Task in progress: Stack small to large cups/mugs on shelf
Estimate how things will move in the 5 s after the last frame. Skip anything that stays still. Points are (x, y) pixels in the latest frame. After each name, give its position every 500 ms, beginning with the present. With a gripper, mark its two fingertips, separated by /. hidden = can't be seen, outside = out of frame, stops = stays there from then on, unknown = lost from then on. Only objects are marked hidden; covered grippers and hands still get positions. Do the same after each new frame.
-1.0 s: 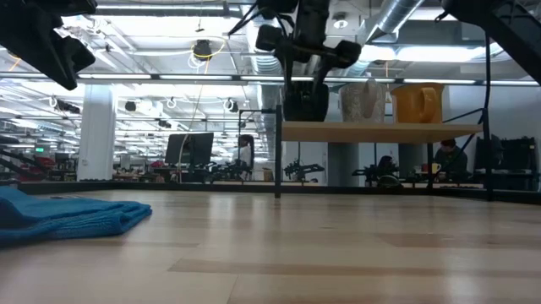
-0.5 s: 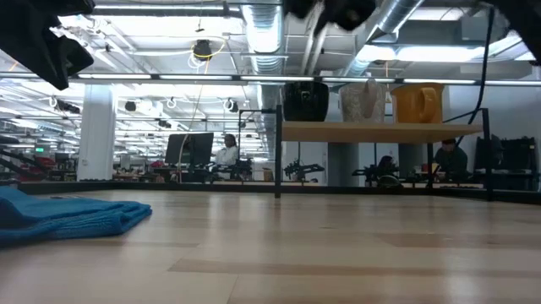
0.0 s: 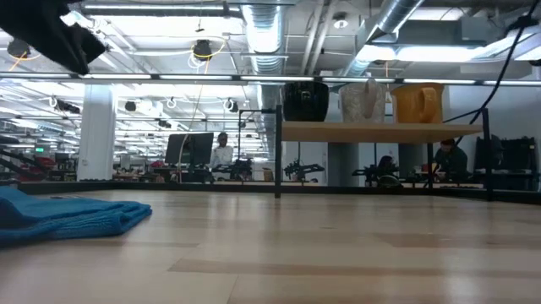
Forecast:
robot's left gripper: (85, 75)/(76, 69) (146, 24)/(143, 16) (158, 17)/(159, 10) (160, 21)/(162, 15) (178, 26)/(179, 20) (215, 24)/(215, 18) (208, 37)/(209, 31) (185, 63)/(186, 58) (172, 82)/(173, 77) (160, 92)/(162, 88) (150, 99)/(152, 95)
robot's right gripper: outside outside outside outside outside outside outside/(444, 12) (442, 20)/(426, 43) (423, 46)/(414, 65) (419, 52)/(411, 70) (417, 63)/(410, 81)

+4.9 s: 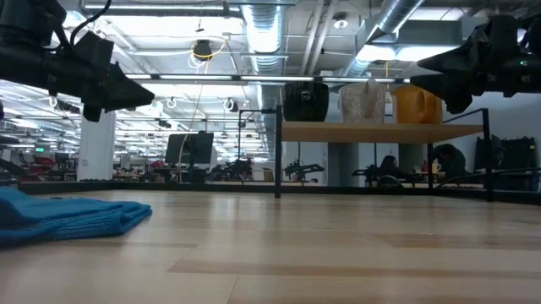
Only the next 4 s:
robot's right gripper: (417, 62)/(410, 80) (420, 68)/(412, 86) (424, 58)/(413, 76) (417, 63)/(411, 79) (415, 69)/(410, 85) (415, 77)/(410, 93) stops

